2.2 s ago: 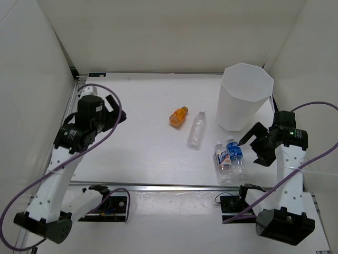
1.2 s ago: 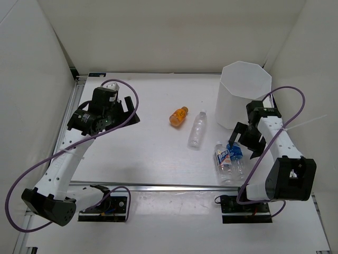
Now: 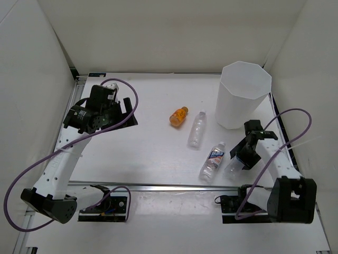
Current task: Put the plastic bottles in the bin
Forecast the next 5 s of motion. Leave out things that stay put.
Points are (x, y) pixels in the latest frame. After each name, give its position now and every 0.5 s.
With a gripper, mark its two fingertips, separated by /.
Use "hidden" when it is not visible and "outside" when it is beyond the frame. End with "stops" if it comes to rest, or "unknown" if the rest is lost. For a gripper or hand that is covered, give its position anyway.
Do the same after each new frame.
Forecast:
blue-label water bottle: (239, 160) (264, 105) (269, 70) (247, 80) (240, 95) (238, 96) (241, 97) (240, 97) stops
water bottle with blue and orange label: (213, 162) (213, 162) (213, 162) (213, 162) (213, 162) (213, 162) (215, 163) (225, 143) (243, 88) (243, 80) (234, 102)
robot's left gripper: (117, 127)/(137, 122) (119, 125)/(138, 121) (120, 125)/(139, 120) (118, 124)/(137, 119) (118, 124)/(137, 119) (119, 123)/(138, 119) (114, 130)/(134, 125) (112, 134)/(131, 129) (114, 129)/(134, 124) (121, 121)/(140, 115) (146, 87)/(161, 82)
robot's right gripper: (233, 159)/(242, 168) (254, 117)/(263, 129) (253, 65)/(264, 75) (248, 54)/(266, 66) (230, 121)/(246, 131) (214, 148)/(229, 160) (209, 160)/(223, 169) (218, 147)/(227, 153) (260, 56)/(273, 62) (250, 59)/(268, 69) (248, 63)/(265, 73)

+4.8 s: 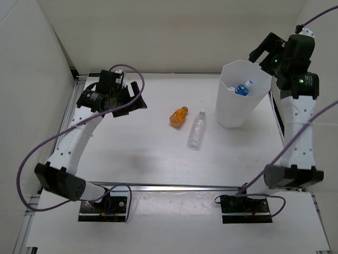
small orange bottle: (178, 116) (178, 116) (179, 116) (180, 116) (181, 113) (188, 50) (219, 54) (229, 62) (233, 69) hidden hidden
robot's left gripper: (128, 112)/(146, 106) (156, 98)/(170, 94) (171, 111)/(185, 108) (174, 117)/(187, 115) (176, 123)/(186, 121) (185, 56)/(194, 51) (223, 56)/(229, 52) (228, 70)/(234, 66) (229, 75)/(240, 72) (202, 77)/(215, 77) (190, 120)/(205, 125)
robot's right gripper: (252, 53)/(270, 65) (240, 81)/(256, 90) (239, 84)/(255, 94) (239, 86)/(256, 95) (240, 88)/(258, 98) (249, 86)/(265, 100) (246, 107)/(259, 111) (236, 118)/(246, 116) (233, 118)/(241, 114) (231, 114)/(240, 110) (233, 114)/(243, 110)

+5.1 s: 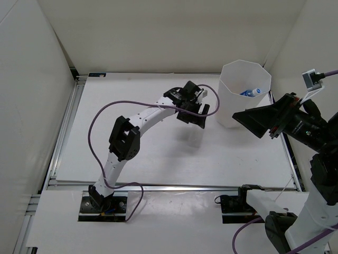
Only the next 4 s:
clear unlabelled bottle: (197, 130) (193, 121) (187, 96) (198, 51) (224, 45) (234, 50) (238, 68) hidden hidden
robot's left gripper: (189, 122)/(204, 127) (190, 131)/(202, 134) (184, 112)/(193, 112) (197, 30)/(202, 28) (227, 56)/(232, 53) (236, 62)/(243, 60) (235, 69)/(245, 67) (235, 71)/(246, 70) (211, 68)/(228, 71)
robot's right gripper: (234, 113)/(244, 109) (237, 109)/(248, 106) (234, 104)/(244, 105) (233, 101)/(243, 104) (235, 101)/(245, 103) (234, 103)/(243, 105) (232, 103)/(240, 106) (232, 108)/(240, 109) (246, 99)/(260, 108)

